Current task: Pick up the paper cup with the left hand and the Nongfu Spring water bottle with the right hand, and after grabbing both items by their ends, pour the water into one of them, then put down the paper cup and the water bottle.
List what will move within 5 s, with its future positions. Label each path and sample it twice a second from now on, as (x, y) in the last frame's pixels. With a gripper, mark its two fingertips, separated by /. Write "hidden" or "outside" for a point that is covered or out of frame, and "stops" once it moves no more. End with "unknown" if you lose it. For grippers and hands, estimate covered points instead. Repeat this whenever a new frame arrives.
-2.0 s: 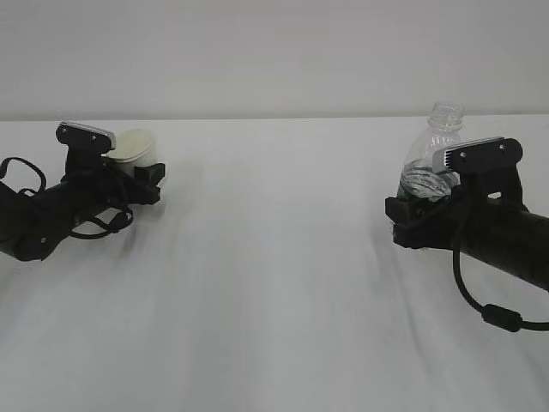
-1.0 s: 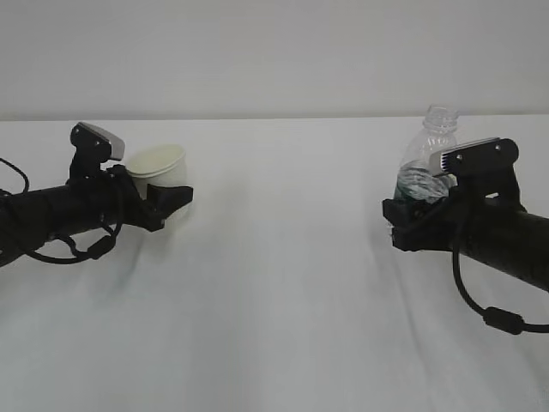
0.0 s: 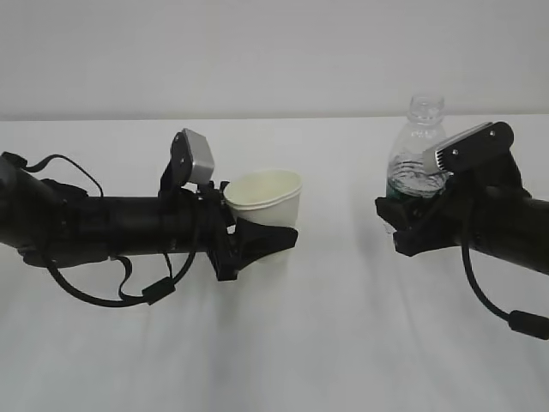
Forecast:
white paper cup: (265, 213) (293, 230) (300, 232) (299, 231) (299, 231) (299, 231) (300, 233) (303, 238) (314, 251) (317, 253) (317, 256)
clear water bottle with green label: (414, 173) (408, 185) (397, 182) (386, 170) (380, 160) (374, 165) (375, 171) (375, 175) (376, 175) (377, 172) (376, 171)
robot's left gripper: (272, 207)/(284, 228) (303, 224)/(314, 249) (306, 222)/(317, 250) (304, 221)/(315, 249) (304, 220)/(315, 248) (304, 220)/(315, 248) (304, 220)/(315, 248) (307, 226)/(317, 254) (320, 237)/(329, 268) (326, 241)/(333, 274) (326, 242)/(333, 275)
robot's right gripper: (381, 206)/(410, 191) (381, 223)/(407, 204) (373, 220)/(396, 197) (369, 209)/(388, 181) (369, 202)/(383, 171) (364, 203)/(374, 168) (363, 202)/(370, 166) (366, 200)/(369, 162) (369, 196)/(369, 158) (373, 189)/(372, 151) (371, 185)/(369, 147)

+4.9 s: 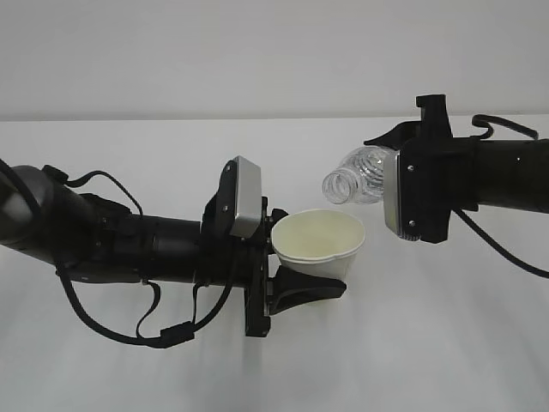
clear water bottle with green label: (377, 172) (374, 166) (372, 158) (371, 153) (370, 148) (370, 145) (369, 142) (369, 141) (369, 139) stops
robot's right gripper: (372, 186)/(370, 148) (369, 177)/(366, 139) (369, 166)/(366, 129) (366, 156)/(362, 119) (367, 147)/(364, 110) (366, 145)/(363, 108) (364, 141)/(361, 104) (364, 140)/(361, 103) (364, 137)/(361, 100) stops

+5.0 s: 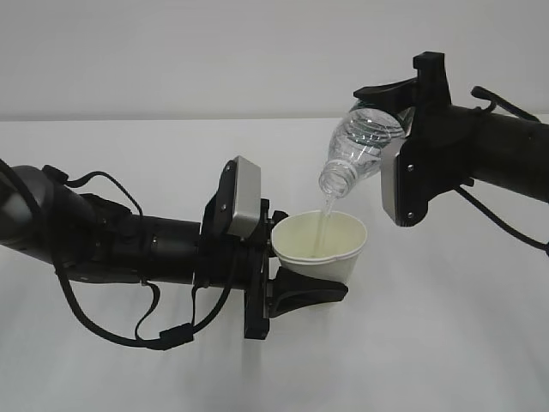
robot's right gripper: (364, 135)/(361, 98) (364, 135)/(361, 98) (364, 134)/(361, 97) (364, 133)/(361, 96) (363, 131)/(361, 94) (362, 129)/(360, 92) (361, 126)/(360, 88) (361, 125)/(360, 87) (360, 122)/(359, 84) stops

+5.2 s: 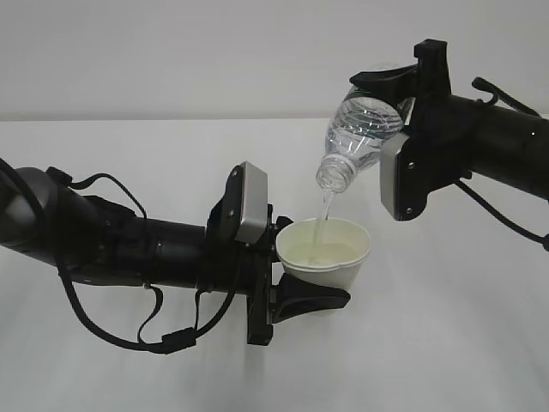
clear water bottle with green label: (365, 126) (365, 122) (365, 120) (365, 119) (365, 118) (365, 118) (365, 116) (367, 119) (375, 103) (391, 84) (411, 64)
robot's right gripper: (360, 119)/(358, 83) (359, 115)/(359, 79) (360, 114)/(360, 78) (360, 113)/(360, 77) (360, 113)/(360, 76) (359, 112)/(359, 76) (359, 112)/(360, 75) (358, 119)/(361, 81) (353, 112)/(363, 72) (362, 99)/(380, 59) (383, 80)/(411, 46)

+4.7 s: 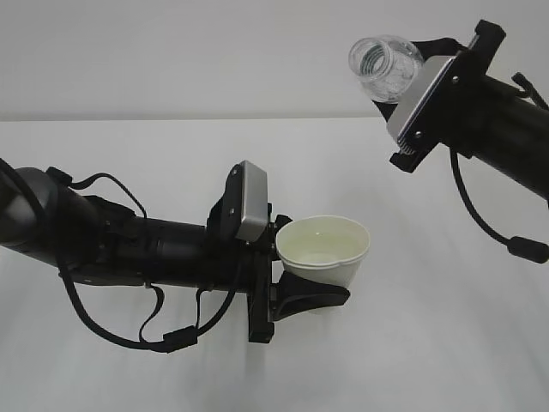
clear water bottle with green label: (399, 76) (418, 58) (437, 48) (453, 52) (467, 57) (479, 71) (469, 98) (454, 123) (439, 136) (445, 141) (448, 150)
robot's right gripper: (372, 90)/(394, 52) (390, 76)/(420, 44) (405, 74)/(439, 50) (420, 80)/(456, 63) (432, 82)/(469, 71) (442, 97)/(479, 89) (433, 133)/(468, 126) (425, 151)/(457, 146) (414, 158)/(446, 153) (422, 162)/(452, 159) (433, 171)/(462, 169)

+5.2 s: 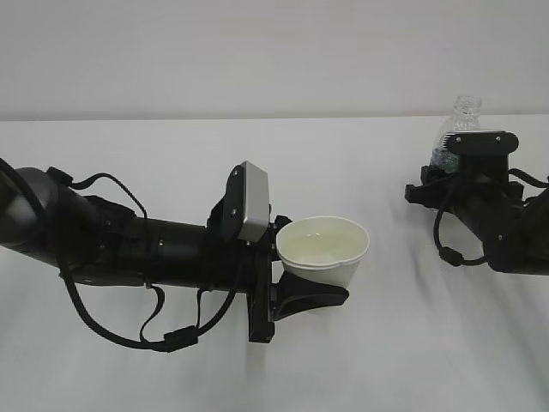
white paper cup: (322, 261) (322, 261) (322, 260) (322, 260) (322, 259) (321, 254) (318, 238) (312, 221) (287, 205) (245, 181) (220, 171)
clear water bottle with green label: (449, 154) (447, 152) (442, 153) stops
robot's left gripper: (329, 249)/(336, 282) (329, 248)/(336, 280) (329, 248)/(336, 280) (329, 248)/(336, 280) (329, 247)/(336, 279) (328, 241)/(336, 272) (325, 230)/(335, 258) (316, 211)/(330, 236) (290, 197)/(306, 218) (248, 177)/(264, 194) (211, 164)/(228, 179)
robot's right gripper: (428, 176)/(456, 174) (426, 173)/(454, 171) (413, 174)/(445, 169) (407, 174)/(449, 170) (415, 166)/(460, 163) (416, 167)/(462, 162) (429, 175)/(477, 170) (448, 173)/(500, 167) (448, 188)/(498, 182) (441, 193)/(489, 186) (459, 192)/(509, 186)

